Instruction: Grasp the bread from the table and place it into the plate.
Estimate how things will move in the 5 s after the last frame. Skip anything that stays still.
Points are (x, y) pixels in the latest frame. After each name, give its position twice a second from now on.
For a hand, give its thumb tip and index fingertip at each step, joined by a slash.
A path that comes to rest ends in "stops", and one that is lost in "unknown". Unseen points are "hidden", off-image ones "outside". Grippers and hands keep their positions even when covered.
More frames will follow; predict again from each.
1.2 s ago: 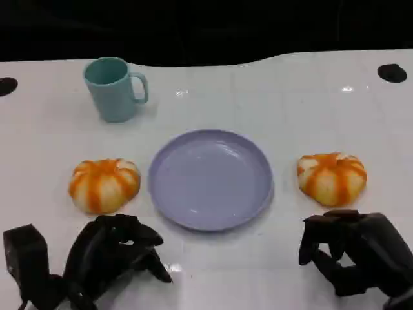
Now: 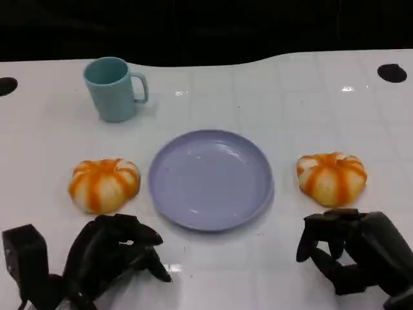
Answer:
orange striped bread roll: (332, 179) (332, 179) (332, 179) (332, 179) (332, 179) (331, 177) (330, 176) (330, 174) (328, 170) (313, 158) (269, 145)
right robot hand: (310, 249)/(299, 260) (303, 229)/(284, 218) (324, 212)/(308, 162) (335, 218)/(318, 142) (341, 215)/(318, 144) (337, 210)/(315, 147) (334, 204)/(312, 150) (330, 199)/(310, 154) (324, 198)/(310, 160) (307, 188)/(296, 155) (266, 177)/(254, 144)

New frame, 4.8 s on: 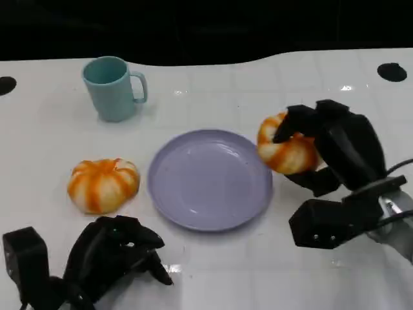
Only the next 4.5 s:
orange striped bread roll: (290, 143) (238, 147) (225, 158) (212, 182) (209, 187) stops
right robot hand: (285, 174)/(274, 141) (238, 182)/(223, 149) (225, 188)/(206, 156) (217, 187)/(195, 135) (225, 196)/(202, 136) (242, 206)/(219, 150) (277, 208)/(261, 196) (303, 226)/(290, 237) (315, 244)/(303, 255) (318, 250)/(307, 261)

